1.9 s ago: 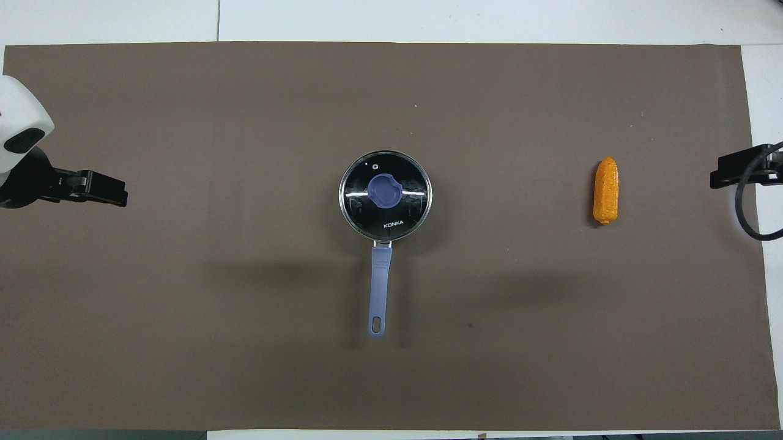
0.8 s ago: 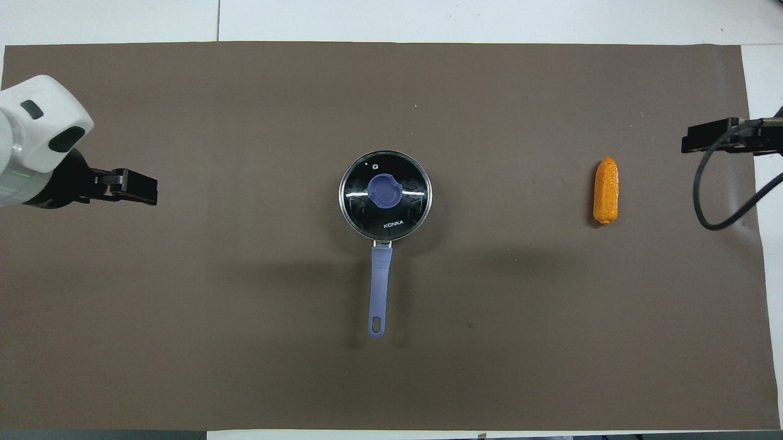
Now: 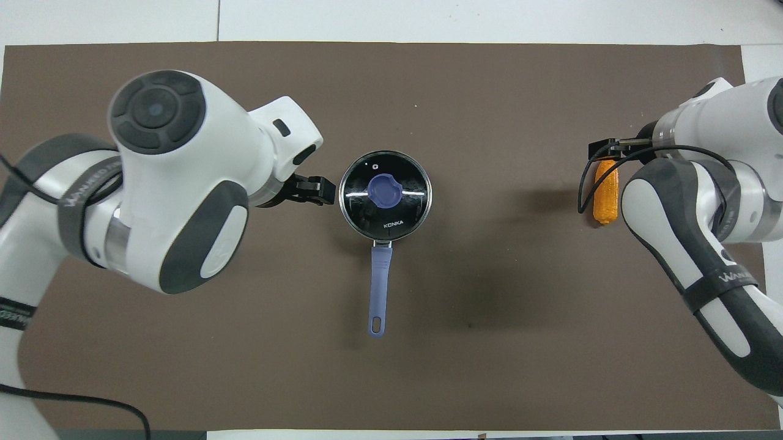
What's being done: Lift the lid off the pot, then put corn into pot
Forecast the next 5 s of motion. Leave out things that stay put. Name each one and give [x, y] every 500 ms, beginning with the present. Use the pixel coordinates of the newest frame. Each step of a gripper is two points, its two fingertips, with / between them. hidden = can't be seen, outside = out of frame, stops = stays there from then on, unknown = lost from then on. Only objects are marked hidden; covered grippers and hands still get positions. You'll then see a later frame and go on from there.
orange corn cob: [606, 191] [606, 191] [605, 191] [601, 190] [600, 175] [603, 165] [588, 145] [583, 144] [584, 144] [586, 143] [573, 144]
robot's left gripper: [319, 195]/[264, 189] [390, 194]/[339, 189] [423, 203]/[374, 200] [420, 199]/[371, 199] [415, 195]/[366, 197] [410, 189]/[363, 193] [405, 187]/[357, 191] [402, 187]/[356, 191] [401, 187]/[359, 190] stops
robot's right gripper: [640, 157]/[593, 157] [628, 180]/[585, 179] [617, 186]/[585, 186] [607, 190]/[589, 190] [610, 172]/[591, 173] [615, 157]/[593, 160] [595, 140]/[570, 144] stops

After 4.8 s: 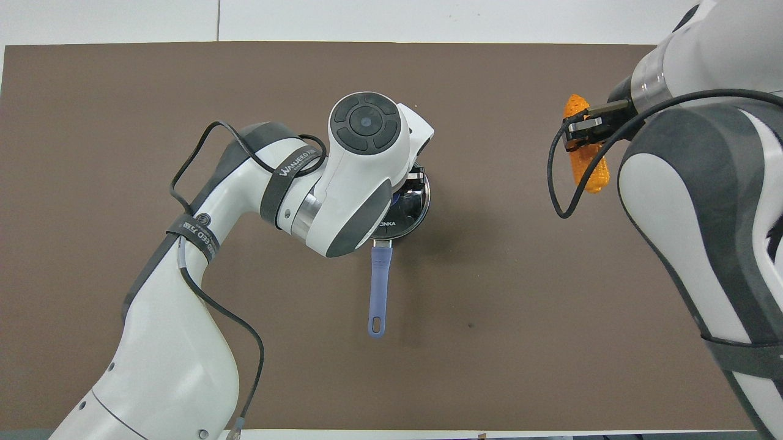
glass lid with blue knob: [384, 196] [362, 188] [290, 169] [198, 161] [149, 171] [157, 192] [166, 204] stops
orange corn cob: [586, 143] [547, 145] [455, 145] [401, 164] [393, 184] [395, 193] stops
robot's left gripper: [399, 187]/[366, 190] [388, 182]/[353, 185] [307, 161]/[269, 164] [194, 146]/[157, 145] [157, 174]/[125, 170] [166, 193]/[136, 189] [172, 202]/[143, 198] [176, 201]/[134, 195] [150, 177]/[103, 170] [107, 174]/[49, 169] [96, 204]/[34, 204]
robot's right gripper: [593, 140]/[569, 145] [584, 142]/[560, 145] [451, 149]/[427, 149] [394, 164]/[374, 165] [402, 182]/[383, 182] [440, 164]/[390, 161] [617, 143]/[554, 142] [747, 184]/[676, 177] outside/[723, 182] outside/[712, 190] outside/[718, 211]

